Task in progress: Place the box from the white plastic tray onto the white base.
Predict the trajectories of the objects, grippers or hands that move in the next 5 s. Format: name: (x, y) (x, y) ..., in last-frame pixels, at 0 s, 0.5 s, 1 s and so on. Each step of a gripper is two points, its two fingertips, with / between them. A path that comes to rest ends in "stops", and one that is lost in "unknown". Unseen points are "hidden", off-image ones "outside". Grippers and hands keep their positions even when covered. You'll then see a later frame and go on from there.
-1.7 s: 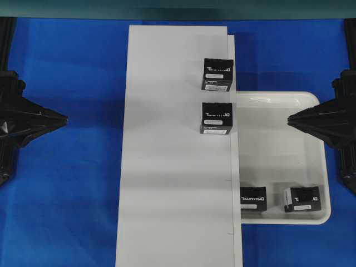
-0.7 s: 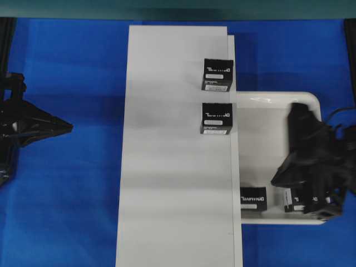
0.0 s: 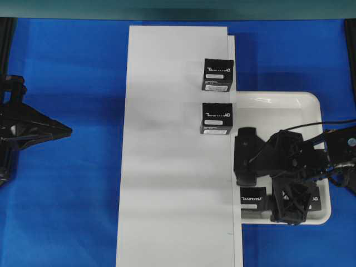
black Dynamixel box: (252, 199) (252, 199) (252, 199) (252, 198) (259, 194) (268, 180) (252, 166) (222, 164) (219, 165) stops
robot's left gripper: (66, 135)/(66, 135) (66, 136)/(66, 136) (66, 137)/(66, 137) (66, 137)/(66, 137) (66, 137)/(66, 137) (65, 133)/(65, 133) (59, 129)/(59, 129) (59, 130)/(59, 130) (60, 130)/(60, 130) (60, 130)/(60, 130) (63, 132)/(63, 132)
robot's right gripper: (263, 209)/(262, 174) (254, 218)/(252, 178) (251, 219)/(249, 181) (251, 219)/(249, 181) (257, 213)/(256, 190) (278, 190)/(277, 164) (255, 179)/(254, 152) (219, 181)/(218, 156) stops

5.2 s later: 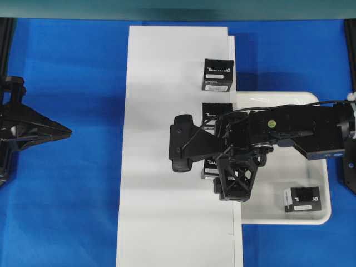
robot's left gripper: (65, 135)/(65, 136) (67, 138)/(67, 138) (65, 136)/(65, 136) (49, 131)/(49, 131) (44, 129)/(44, 129) (43, 129)/(43, 129) (43, 130)/(43, 130) stops
robot's right gripper: (220, 189)/(219, 150) (217, 183)/(216, 141) (242, 170)/(237, 120) (305, 170)/(294, 119) (337, 169)/(323, 120) (344, 169)/(330, 120) (342, 170)/(328, 123) stops

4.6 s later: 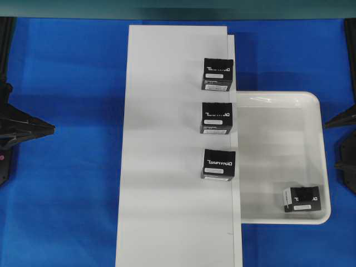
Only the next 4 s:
robot's left gripper: (44, 132)/(44, 132) (44, 132)/(44, 132) (39, 129)/(39, 129) (37, 128)/(37, 128) (32, 127)/(32, 127) (33, 128)/(33, 128) (33, 128)/(33, 128) (39, 131)/(39, 131) (44, 133)/(44, 133)
robot's right gripper: (343, 171)/(329, 123) (344, 171)/(330, 123) (343, 172)/(329, 124) (344, 175)/(331, 131) (344, 171)/(331, 125) (348, 168)/(333, 122) (348, 168)/(333, 121) (343, 170)/(329, 124) (342, 170)/(328, 125)

